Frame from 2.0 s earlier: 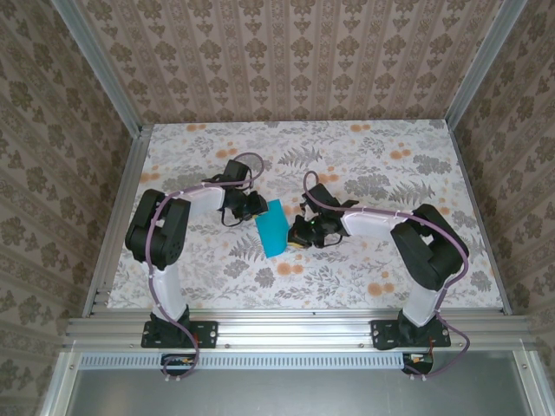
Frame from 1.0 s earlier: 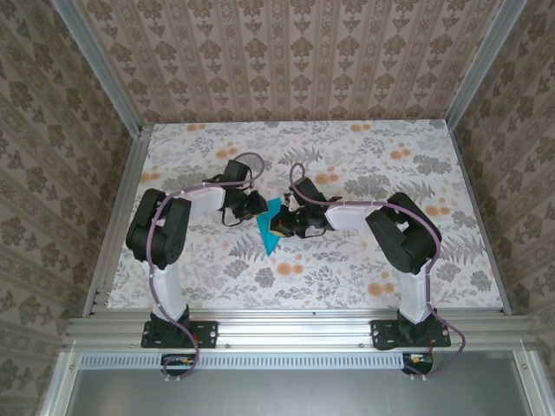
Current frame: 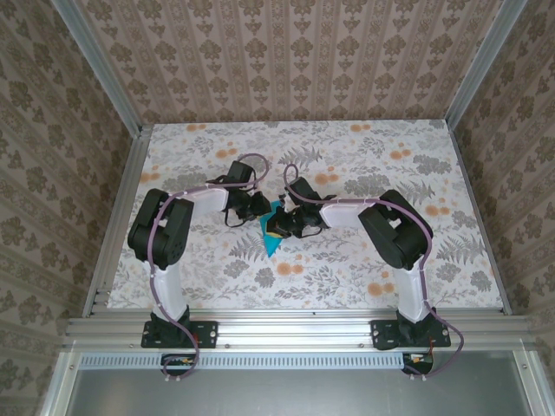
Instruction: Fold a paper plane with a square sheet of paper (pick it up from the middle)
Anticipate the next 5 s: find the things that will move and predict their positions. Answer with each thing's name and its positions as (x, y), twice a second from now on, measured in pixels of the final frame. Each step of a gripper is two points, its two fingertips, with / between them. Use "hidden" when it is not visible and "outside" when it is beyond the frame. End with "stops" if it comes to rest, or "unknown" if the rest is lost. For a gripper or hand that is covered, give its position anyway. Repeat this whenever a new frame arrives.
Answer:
robot's left gripper: (264, 214)/(268, 212) (264, 214)/(268, 212) (264, 214)/(268, 212) (264, 214)/(268, 212) (264, 214)/(268, 212) (262, 222)/(262, 222) (265, 233)/(265, 233) stops
robot's right gripper: (266, 232)/(268, 233) (269, 233)/(270, 233) (269, 233)/(271, 235) (266, 233)/(271, 235) (270, 235)/(270, 236) (271, 236)/(271, 236) (271, 235)/(271, 236) (271, 237)/(271, 237) (270, 241)/(270, 242) (268, 247)/(269, 248) (269, 246)/(272, 247)

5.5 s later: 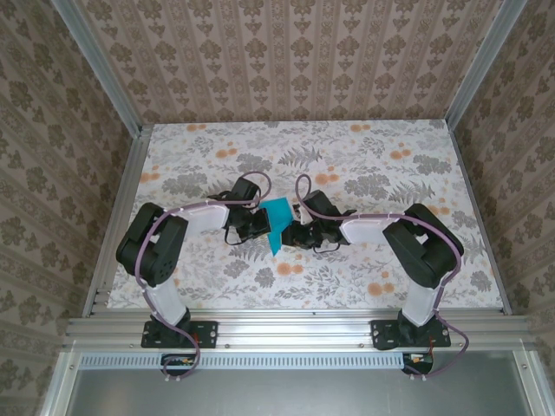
teal paper sheet: (277, 223) (278, 221) (278, 220) (278, 220) (278, 220) (278, 220) (278, 218) (278, 213) stops
robot's left gripper: (266, 232)/(267, 232) (268, 230)/(268, 230) (269, 230)/(269, 230) (269, 229)/(269, 229) (269, 229)/(270, 229) (269, 228)/(269, 228) (263, 227)/(272, 223) (263, 240)/(271, 236) (266, 238)/(272, 235) (276, 234)/(280, 232) (278, 235)/(280, 234)
robot's right gripper: (282, 242)/(287, 243) (276, 247)/(279, 248) (274, 249)/(277, 249) (273, 248)/(275, 248) (278, 221)/(281, 222) (279, 231)/(281, 232) (281, 231)/(283, 232) (279, 226)/(281, 227) (279, 219)/(281, 220) (284, 220)/(287, 222) (285, 220)/(287, 222)

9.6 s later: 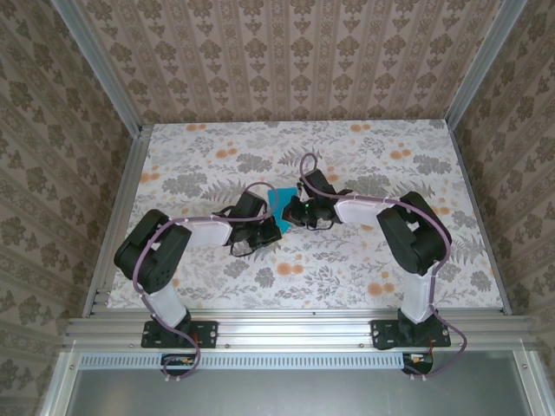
robot's left gripper: (278, 238)/(278, 238) (279, 237)/(279, 237) (277, 237)/(277, 237) (276, 237)/(277, 237) (276, 238)/(276, 238) (274, 239)/(275, 239) (273, 240)/(274, 239) (273, 240)/(273, 240) (270, 242)/(270, 242) (258, 227)/(266, 224) (268, 235)/(278, 233)
robot's right gripper: (283, 218)/(284, 219) (282, 229)/(283, 229) (282, 229)/(282, 229) (281, 232)/(282, 232) (285, 228)/(285, 228) (295, 208)/(295, 208) (284, 219)/(284, 219) (288, 222)/(288, 222) (304, 203)/(306, 204) (282, 199)/(287, 201) (293, 209)/(299, 210)

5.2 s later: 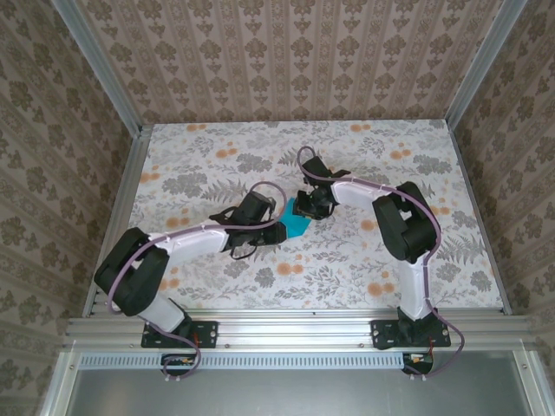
teal paper sheet: (292, 221) (292, 222) (290, 221) (290, 221) (290, 220) (290, 220) (290, 220) (290, 221) (303, 224) (313, 226) (318, 227)
robot's left gripper: (274, 235)/(283, 234) (279, 229)/(283, 229) (274, 230)/(277, 229) (274, 230)/(276, 229) (274, 231)/(276, 230) (274, 231)/(276, 230) (275, 231)/(277, 230) (273, 231)/(280, 229) (268, 233)/(291, 234) (287, 234)/(308, 248) (297, 235)/(309, 247)
robot's right gripper: (297, 213)/(304, 215) (303, 204)/(315, 209) (299, 225)/(310, 232) (296, 228)/(306, 236) (294, 227)/(302, 234) (294, 226)/(300, 232) (292, 226)/(297, 231) (290, 231)/(291, 232) (306, 236)/(307, 236) (315, 233)/(316, 233) (318, 230)/(319, 230)

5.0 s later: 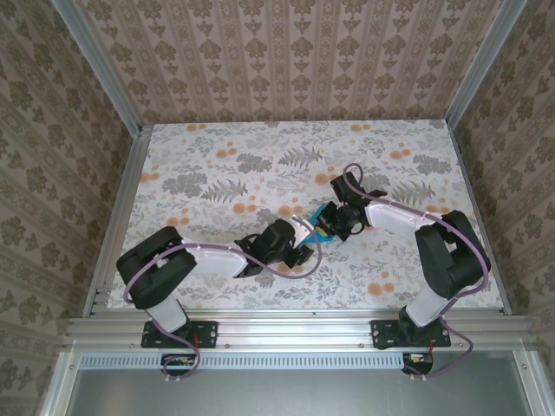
robot's left gripper: (297, 235)/(309, 247) (305, 233)/(312, 242) (305, 239)/(308, 242) (304, 240)/(305, 241) (305, 236)/(305, 237) (302, 235)/(303, 235) (303, 235)/(304, 235) (304, 233)/(304, 233) (300, 231)/(308, 231) (298, 236)/(306, 239) (298, 235)/(306, 239)
robot's right gripper: (318, 230)/(319, 230) (314, 226)/(315, 227) (310, 224)/(316, 230) (321, 208)/(332, 217) (321, 222)/(327, 227) (317, 228)/(323, 232) (314, 222)/(320, 226) stops

